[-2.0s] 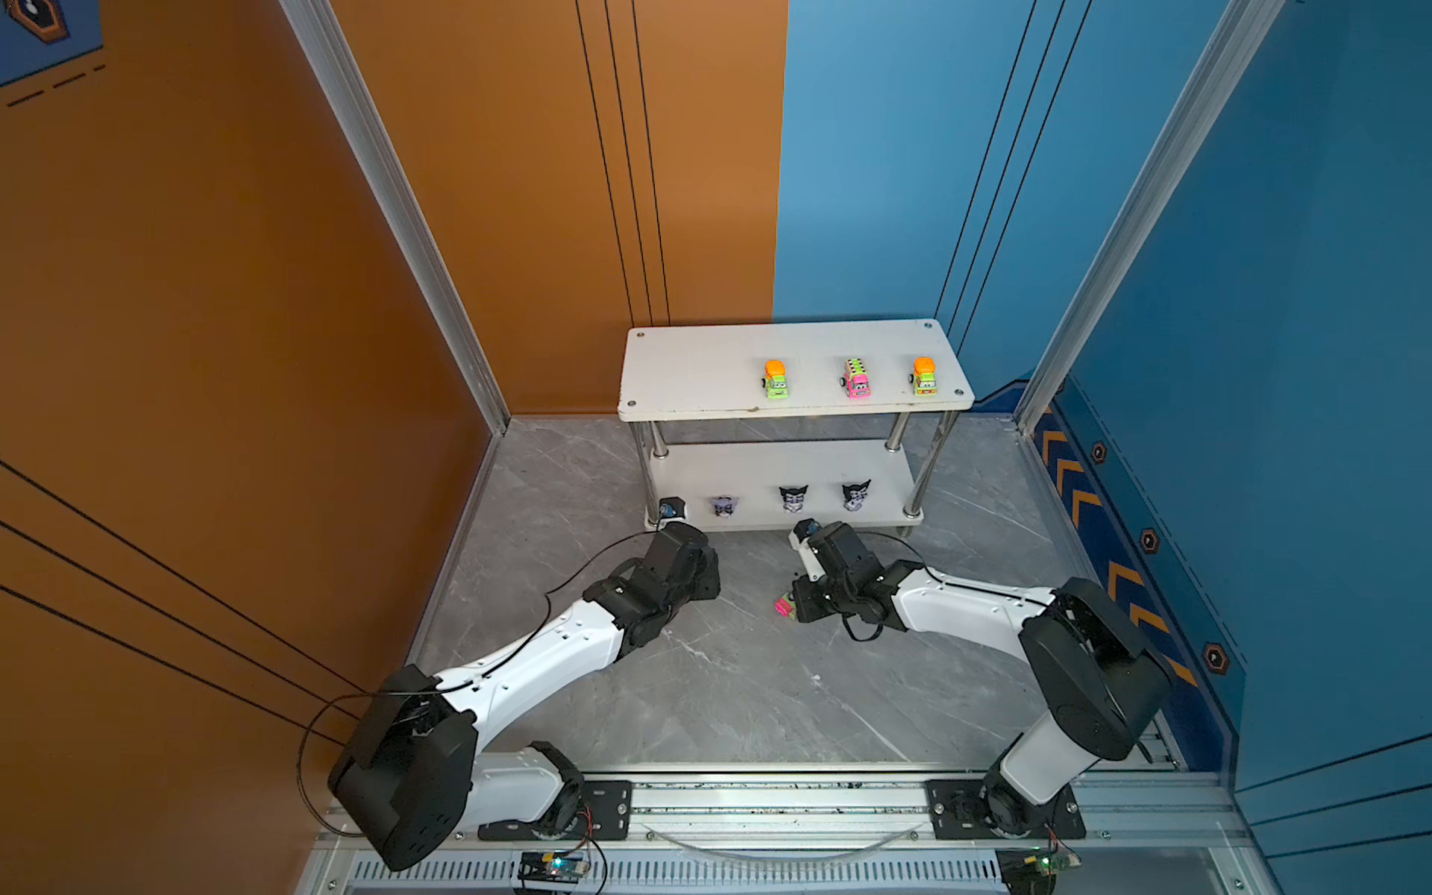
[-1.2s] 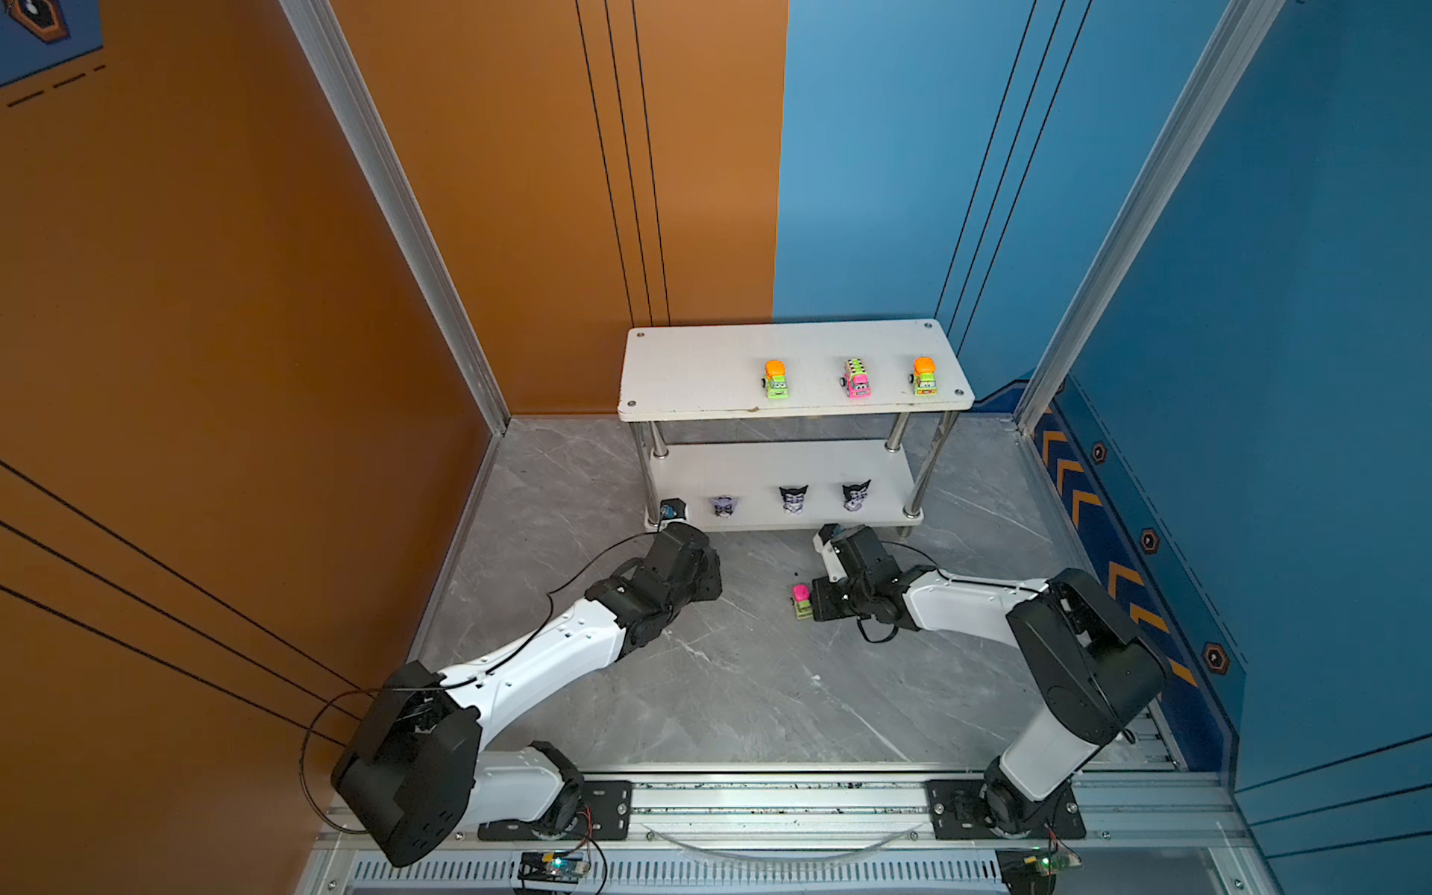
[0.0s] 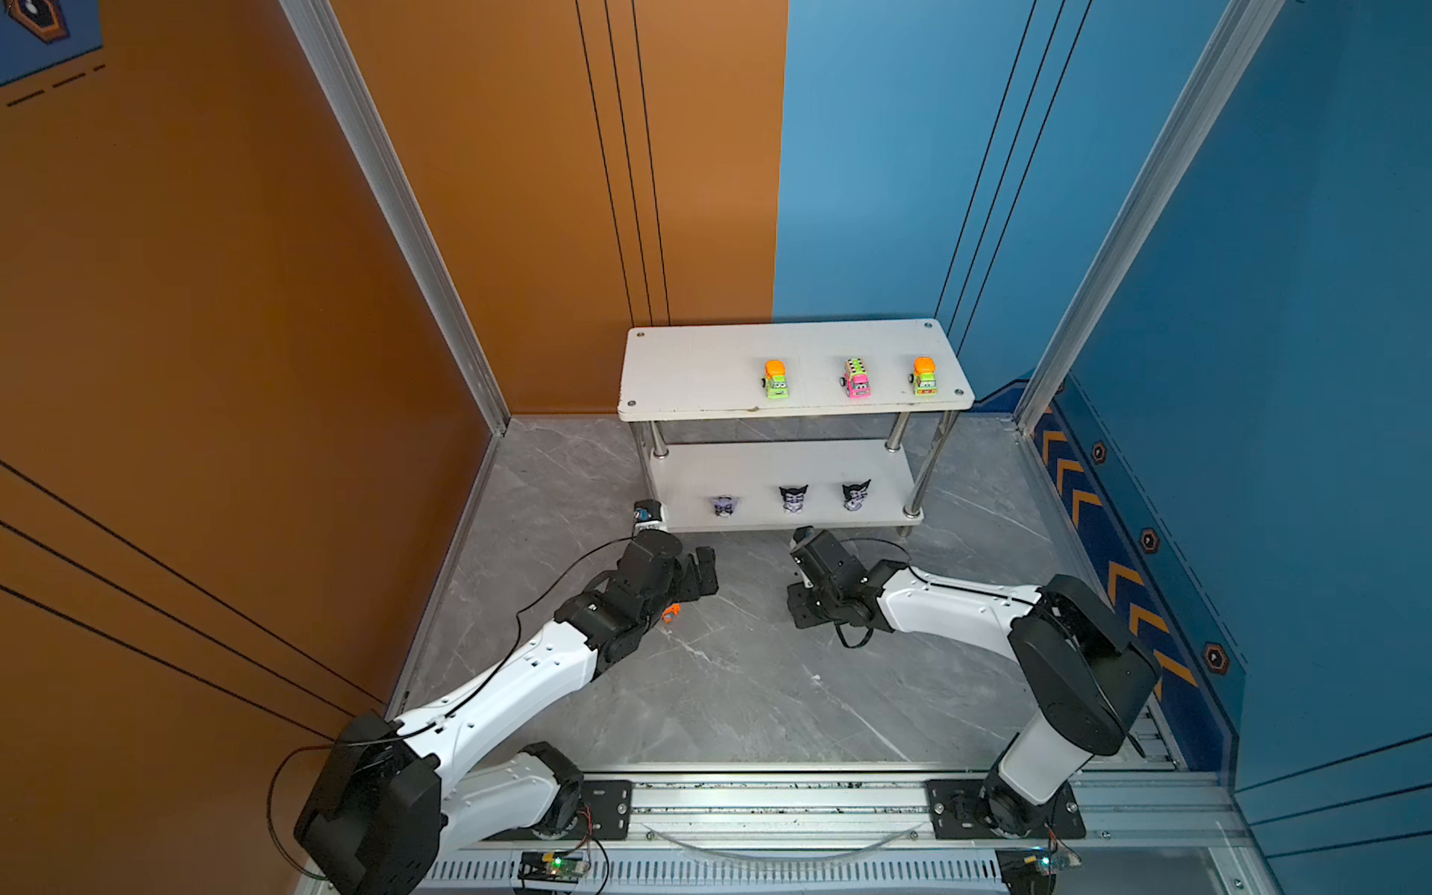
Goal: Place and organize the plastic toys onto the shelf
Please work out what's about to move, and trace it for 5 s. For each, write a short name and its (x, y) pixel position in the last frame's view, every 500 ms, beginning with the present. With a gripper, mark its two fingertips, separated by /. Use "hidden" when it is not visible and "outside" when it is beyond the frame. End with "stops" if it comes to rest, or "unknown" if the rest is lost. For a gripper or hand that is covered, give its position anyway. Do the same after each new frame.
pink and green toy car: hidden (770, 548) (743, 480) (711, 413) (703, 391) (705, 378) stops
robot's left gripper: (659, 560)/(712, 554) (646, 563)/(700, 555) (637, 567)/(691, 557) (630, 571)/(683, 560) (625, 576)/(679, 565) stops
robot's right gripper: (790, 606)/(810, 601) (795, 592)/(801, 591) (740, 489)/(747, 485) (705, 410)/(713, 407) (713, 394)/(721, 392) (705, 386)/(713, 384) stops

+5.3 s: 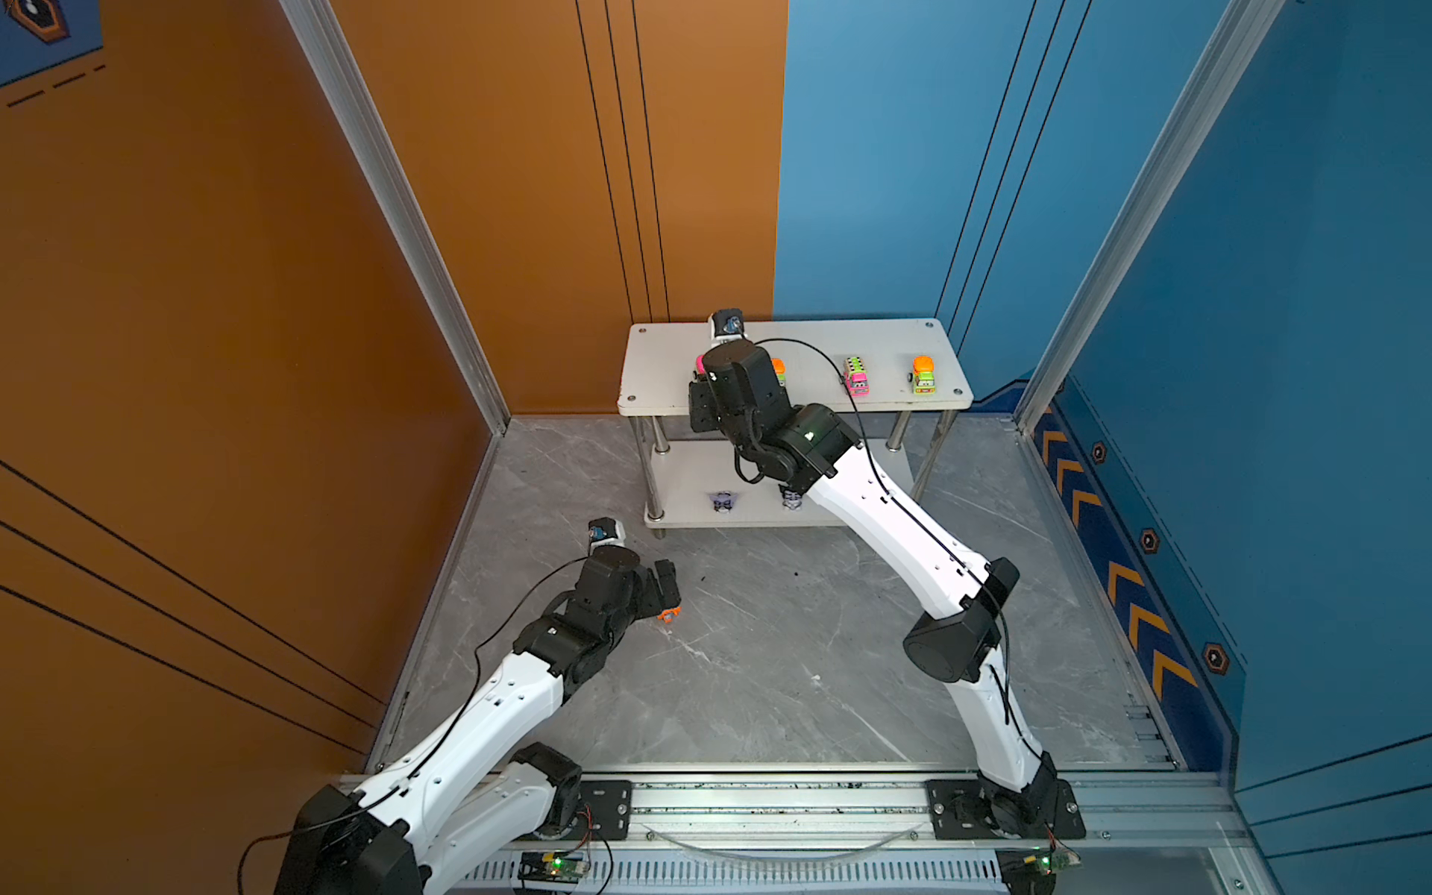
robot's left gripper: (618, 580)/(672, 568) (618, 581)/(673, 568) (619, 581)/(673, 569) (619, 582)/(673, 570) (619, 582)/(674, 570) (619, 583)/(673, 571) (616, 583)/(670, 570) (609, 591)/(663, 576) (629, 622)/(673, 611) (655, 606)/(680, 600) (671, 602)/(672, 602)
robot's right gripper: (702, 379)/(718, 378) (696, 380)/(722, 377) (692, 382)/(717, 380) (695, 380)/(712, 379) (690, 388)/(707, 386) (689, 390)/(713, 387) (690, 398)/(722, 393) (770, 416)/(795, 409) (810, 477)/(822, 473) (785, 509)/(794, 505) (784, 511)/(793, 508)

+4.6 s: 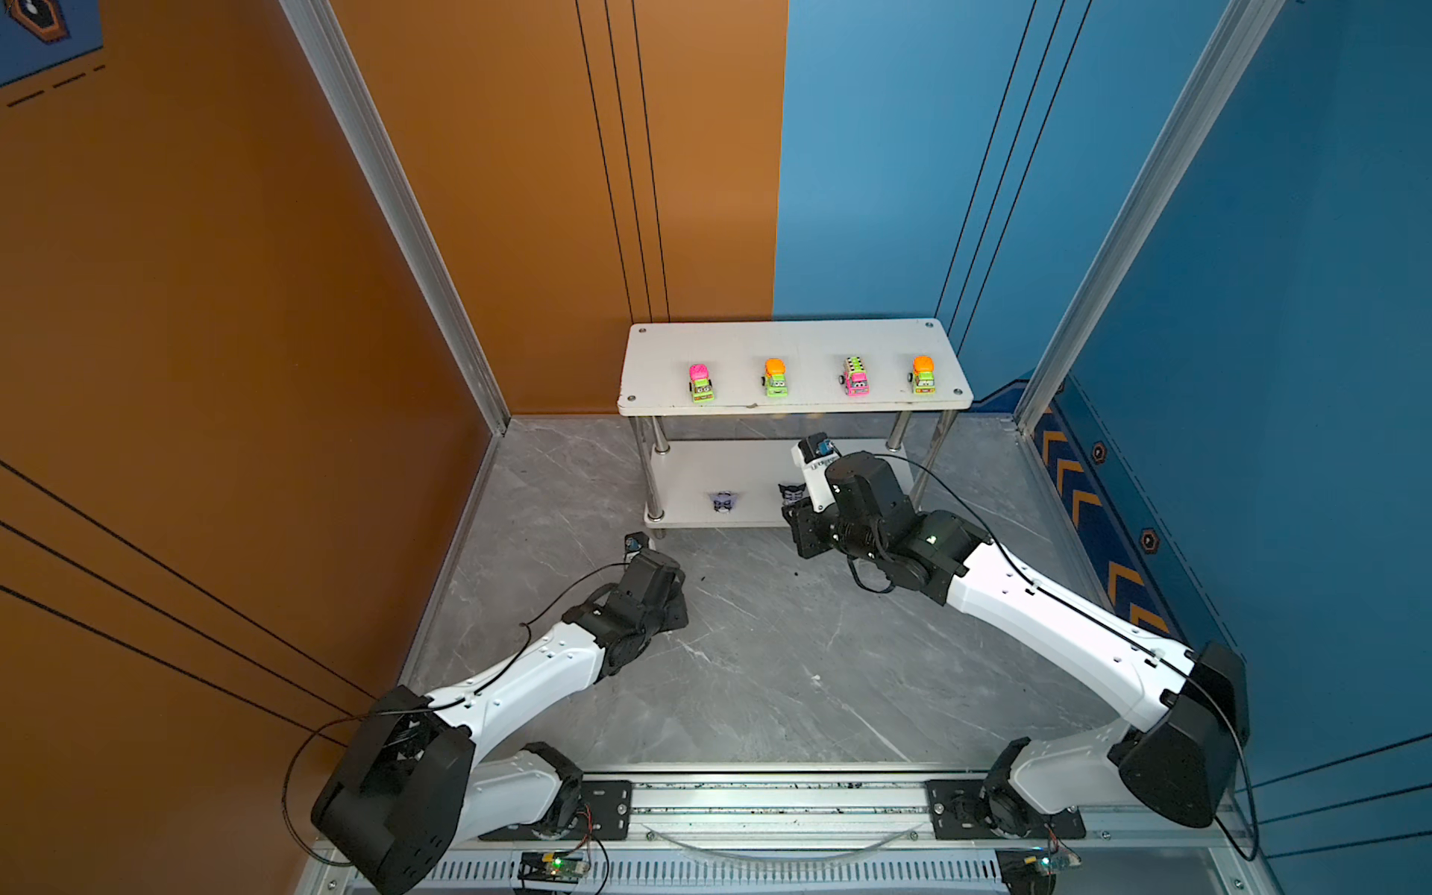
robot's left gripper: (666, 599)/(673, 598) (670, 601)/(671, 601) (663, 600)/(664, 600) (659, 589)/(660, 589) (651, 592)/(652, 592) (657, 592)/(665, 591) (673, 612)/(676, 612) (620, 600)/(623, 598) (617, 589)/(618, 589) (636, 624)/(637, 624) (642, 621)/(643, 620)
robot's right gripper: (783, 511)/(792, 508) (784, 510)/(793, 507) (780, 514)/(789, 511) (777, 517)/(785, 514) (759, 523)/(768, 520) (734, 565)/(737, 563) (744, 556)/(748, 555) (742, 561)/(747, 559) (693, 576)/(693, 576) (672, 583)/(673, 583) (662, 577)/(662, 577)

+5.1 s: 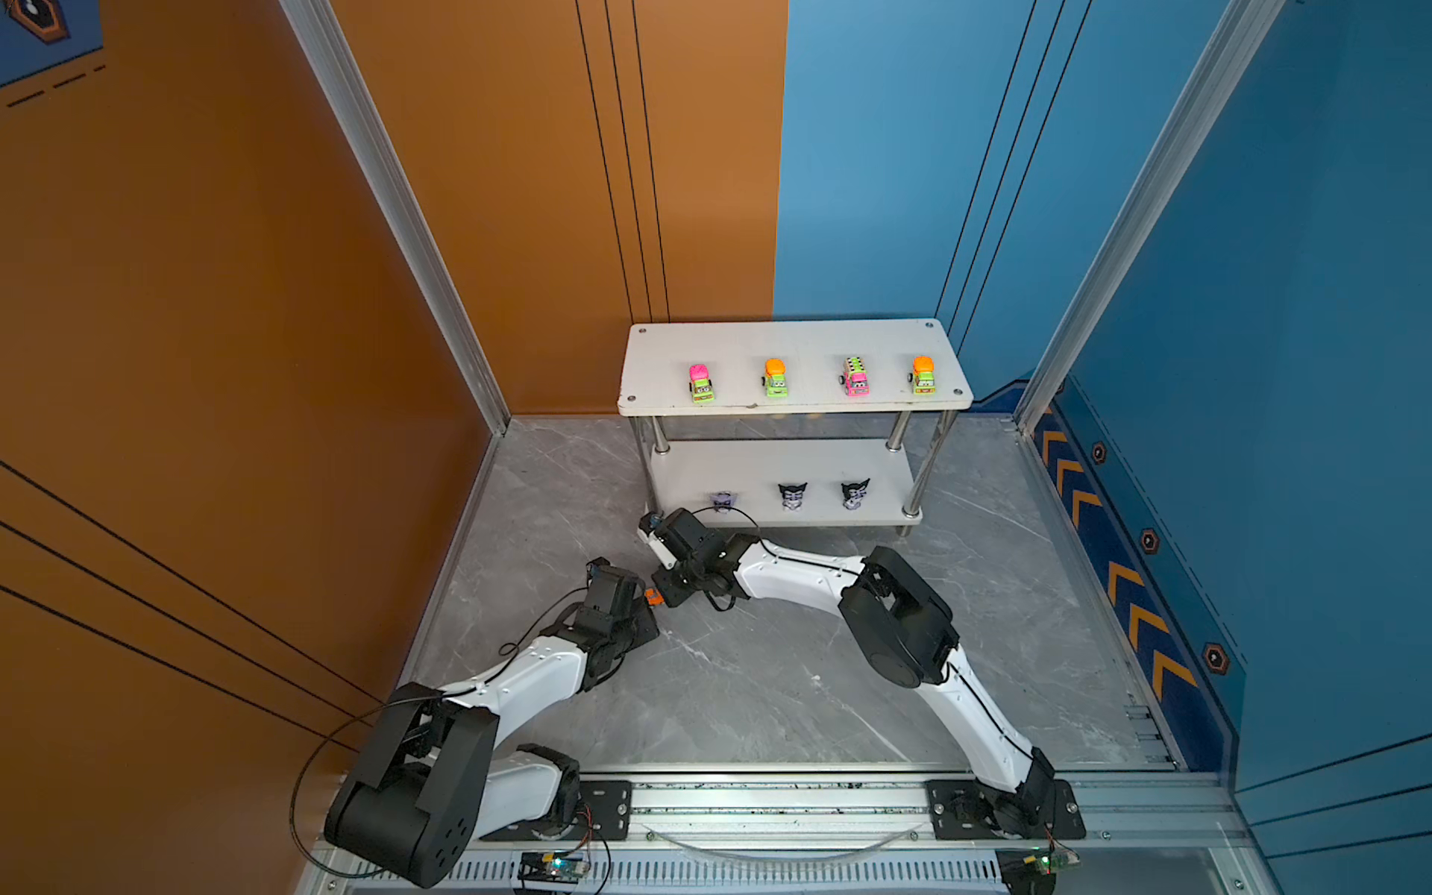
orange toy car: (653, 595) (653, 603) (650, 616) hidden hidden hidden (662, 474) hidden hidden hidden hidden
robot's left gripper: (643, 621)/(643, 620) (634, 612)/(635, 612) (622, 602)/(623, 601) (630, 611)/(660, 600) (643, 628)/(660, 623) (647, 582)/(663, 580) (675, 420)/(693, 422) (651, 358)/(670, 361) (644, 378)/(661, 378) (648, 387)/(664, 387) (647, 389)/(664, 389)
robot's right gripper: (662, 578)/(662, 578) (664, 594)/(665, 594) (662, 626)/(663, 626) (709, 581)/(709, 581) (729, 575)/(729, 575) (737, 577)/(738, 577) (756, 597)/(757, 597) stops

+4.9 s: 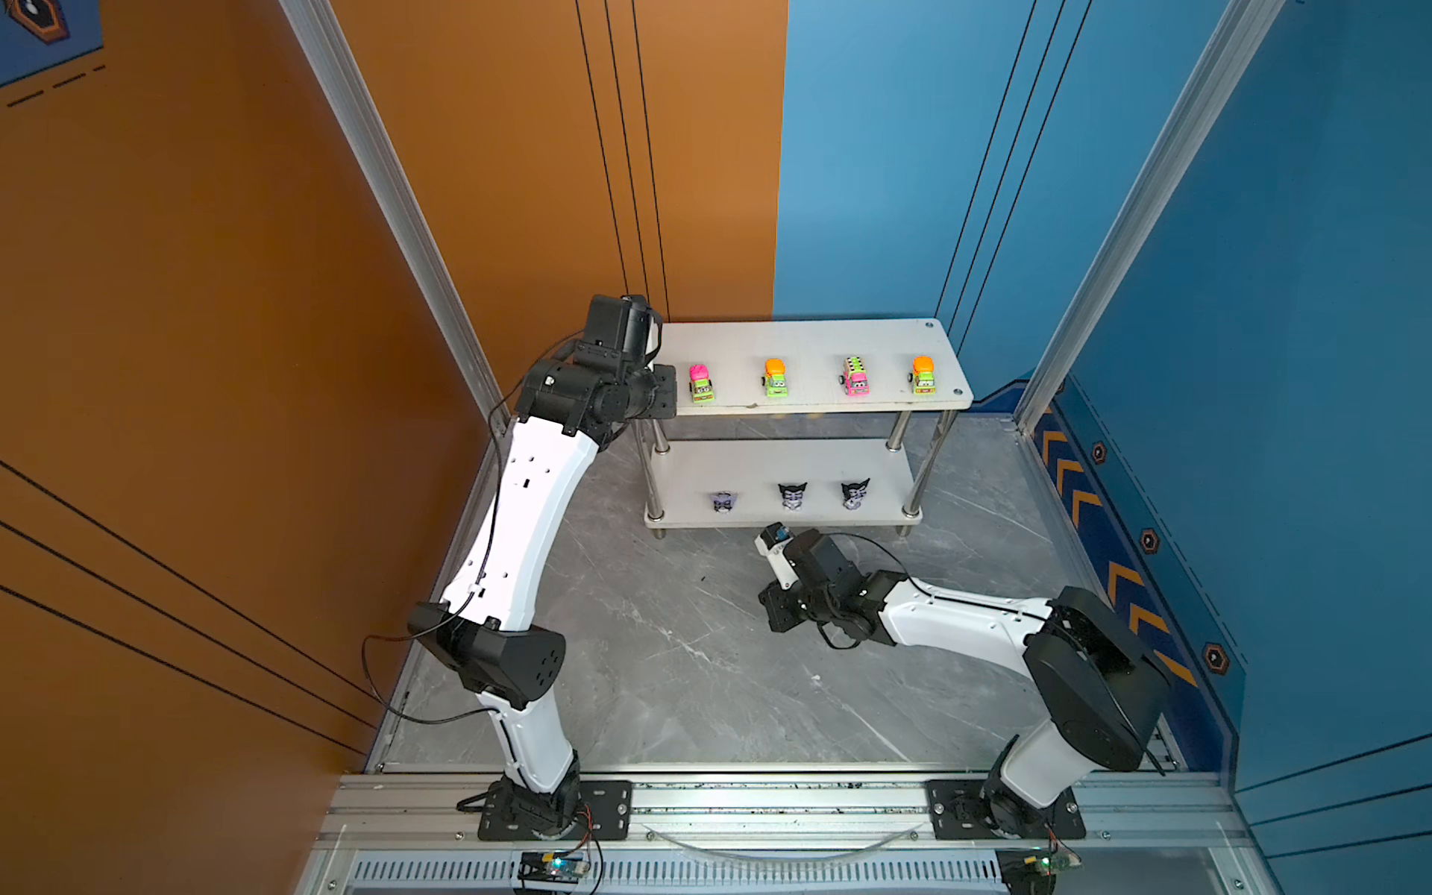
robot's left gripper: (648, 389)/(665, 390) (645, 389)/(663, 389) (642, 391)/(664, 391) (635, 390)/(672, 390) (650, 381)/(676, 382) (680, 373)/(686, 374) (681, 378)/(686, 378) (692, 380)/(697, 381) (692, 378)/(701, 379) (685, 367)/(695, 367) (709, 481)/(745, 498)
robot's right gripper: (761, 599)/(761, 598) (760, 601)/(760, 601) (759, 603)/(760, 603) (759, 603)/(760, 603) (759, 605)/(760, 605) (759, 605)/(760, 605) (759, 605)/(760, 605) (759, 605)/(760, 605) (759, 605)/(760, 605) (760, 604)/(761, 604) (852, 531)/(878, 527)

